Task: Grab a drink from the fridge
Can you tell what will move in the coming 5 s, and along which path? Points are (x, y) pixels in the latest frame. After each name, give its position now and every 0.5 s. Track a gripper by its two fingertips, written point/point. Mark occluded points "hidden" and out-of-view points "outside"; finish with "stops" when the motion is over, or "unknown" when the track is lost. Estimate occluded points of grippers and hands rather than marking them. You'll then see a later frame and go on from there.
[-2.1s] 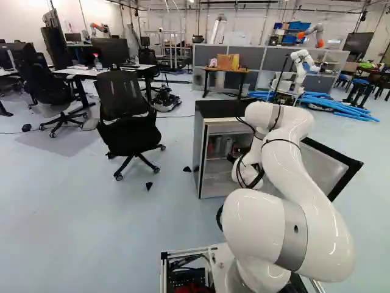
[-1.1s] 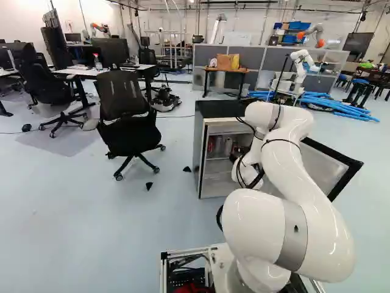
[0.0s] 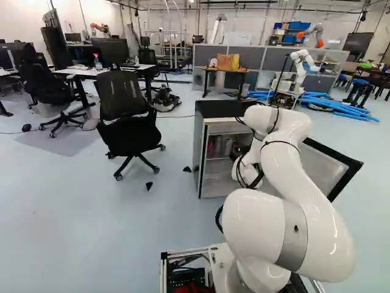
robot's right gripper: (231, 152)/(242, 153) (231, 150)/(242, 151) (231, 149)/(241, 150) (230, 148)/(240, 149) (229, 147)/(240, 147) (228, 146)/(238, 146) (228, 146)/(238, 146) (230, 145)/(236, 145) (230, 145)/(236, 145) (231, 146)/(237, 146) (233, 145)/(239, 146)

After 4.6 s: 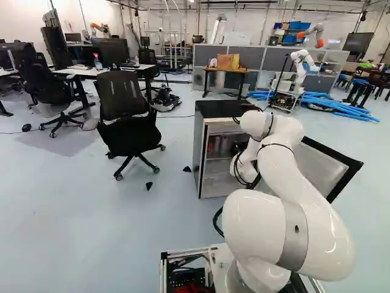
red soda can: (237, 147) (239, 148) (240, 148) (241, 148) (243, 148) (244, 148) (245, 148) (246, 144) (247, 138) (247, 131) (246, 125)
robot's right gripper: (231, 146)/(237, 146) (234, 145)/(240, 146) (235, 145)/(242, 146) (236, 146)/(243, 146) (238, 146)/(245, 147) (239, 146)/(247, 147) (240, 145)/(248, 146) (240, 141)/(249, 142) (241, 135)/(250, 135) (241, 126)/(250, 127) (241, 120)/(249, 121)

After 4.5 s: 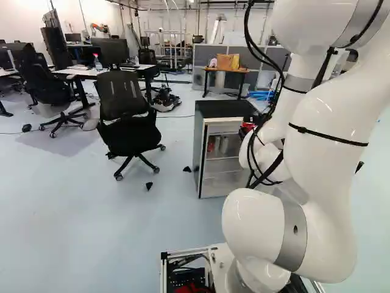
red soda can: (247, 131) (246, 125) (245, 119) (243, 112) (238, 110) (232, 110) (227, 110) stops
robot's right gripper: (241, 126)/(250, 127) (241, 120)/(249, 121) (240, 115)/(249, 115) (238, 110)/(246, 110) (233, 106)/(241, 106) (226, 107)/(233, 106) (221, 108)/(229, 107) (220, 108)/(227, 108) (219, 108)/(229, 108) (215, 110)/(236, 109) (218, 113)/(240, 113)

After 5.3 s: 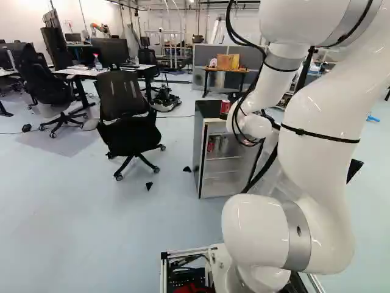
robot's right gripper: (223, 115)/(245, 114) (232, 118)/(255, 118) (242, 122)/(266, 123) (253, 127)/(278, 130) (262, 127)/(288, 132) (269, 123)/(296, 130) (278, 121)/(306, 128) (287, 119)/(316, 126) (294, 122)/(323, 130) (299, 125)/(328, 134) (299, 125)/(326, 135)

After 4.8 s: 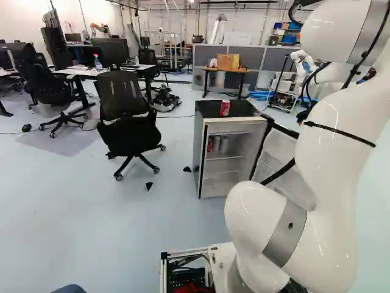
mini fridge door: (296, 173) (296, 173) (296, 173) (296, 173) (296, 173) (296, 173) (296, 173) (296, 173) (294, 174) (290, 176) (284, 177)
robot's right gripper: (299, 125)/(328, 135) (298, 126)/(324, 136) (298, 128)/(323, 140) (299, 131)/(324, 144) (300, 132)/(324, 146) (298, 136)/(322, 150) (298, 137)/(322, 151) (298, 139)/(322, 153) (298, 141)/(322, 156) (297, 144)/(322, 160) (295, 147)/(321, 164)

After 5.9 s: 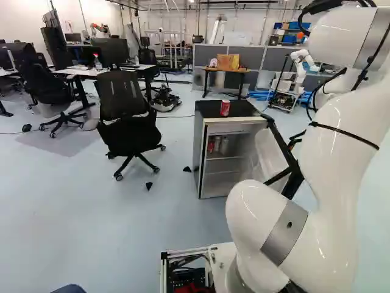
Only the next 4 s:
mini fridge door: (273, 179) (265, 180) (257, 180) (249, 179) (243, 178) (239, 175) (237, 172) (235, 168) (235, 165)
robot's right gripper: (288, 153)/(315, 172) (281, 157)/(309, 176) (273, 159)/(301, 178) (263, 160)/(291, 179) (253, 162)/(281, 179) (242, 160)/(270, 174) (233, 155)/(259, 166) (226, 150)/(251, 159) (221, 145)/(245, 152)

